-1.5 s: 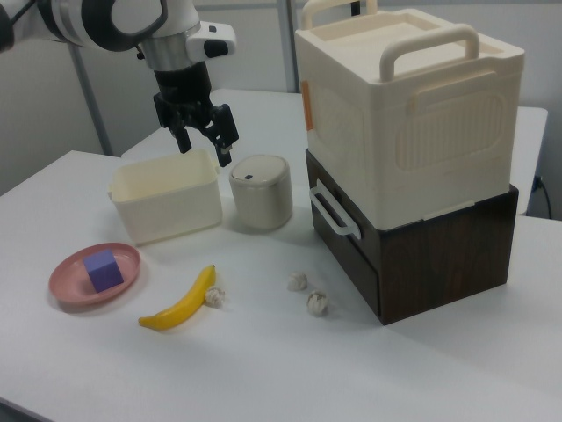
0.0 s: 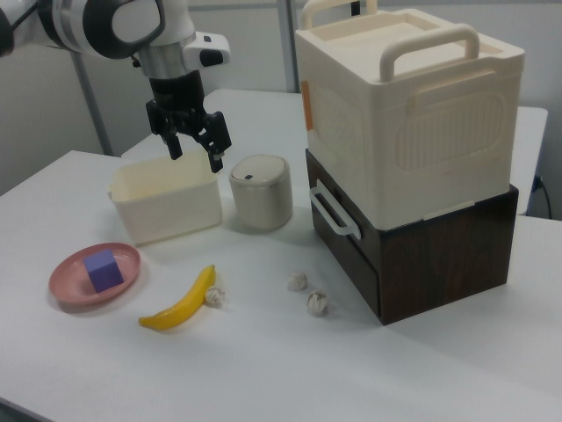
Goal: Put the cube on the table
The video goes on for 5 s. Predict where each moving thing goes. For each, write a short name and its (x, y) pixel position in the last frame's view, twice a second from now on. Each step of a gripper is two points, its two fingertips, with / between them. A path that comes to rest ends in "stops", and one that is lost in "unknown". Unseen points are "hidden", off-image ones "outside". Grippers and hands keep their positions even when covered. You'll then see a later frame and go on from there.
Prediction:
gripper: (218, 170)/(180, 159) (207, 192)/(166, 184) (176, 214)/(135, 207) (143, 223)/(121, 209) (123, 238)/(119, 219) (101, 266)/(97, 250) (101, 275)/(96, 258) (102, 280)/(96, 264) (104, 277)/(99, 260) (105, 276)/(102, 266) (110, 274)/(107, 264)

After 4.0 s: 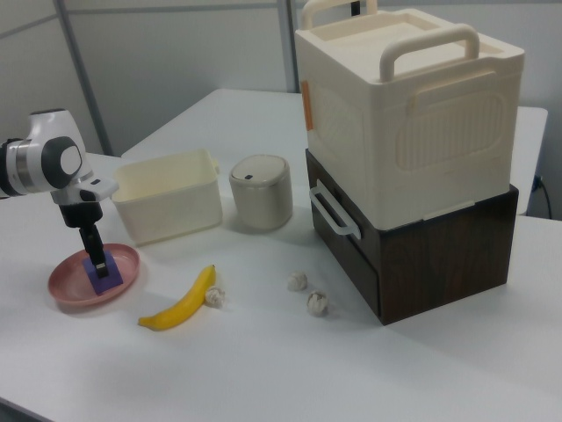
purple cube: (103, 273) (106, 272) (109, 271) (146, 266) (187, 261) (224, 256) (252, 250) (243, 239) (232, 244) (220, 250) (210, 255)
yellow banana: (185, 305) (185, 305) (185, 305) (186, 303) (187, 302) (200, 298) (227, 293) (233, 290) stops
crumpled paper ball: (215, 296) (215, 296) (215, 296) (216, 296) (217, 296) (227, 298) (244, 301) stops
gripper: (104, 276)/(99, 260) (105, 275)/(102, 266) (110, 274)/(107, 264) (137, 255)/(136, 245) (185, 257)/(188, 244) (227, 263)/(233, 247) (252, 258)/(259, 242) (245, 248)/(251, 232) (208, 239)/(211, 224) (204, 257)/(210, 235) (203, 253)/(208, 233)

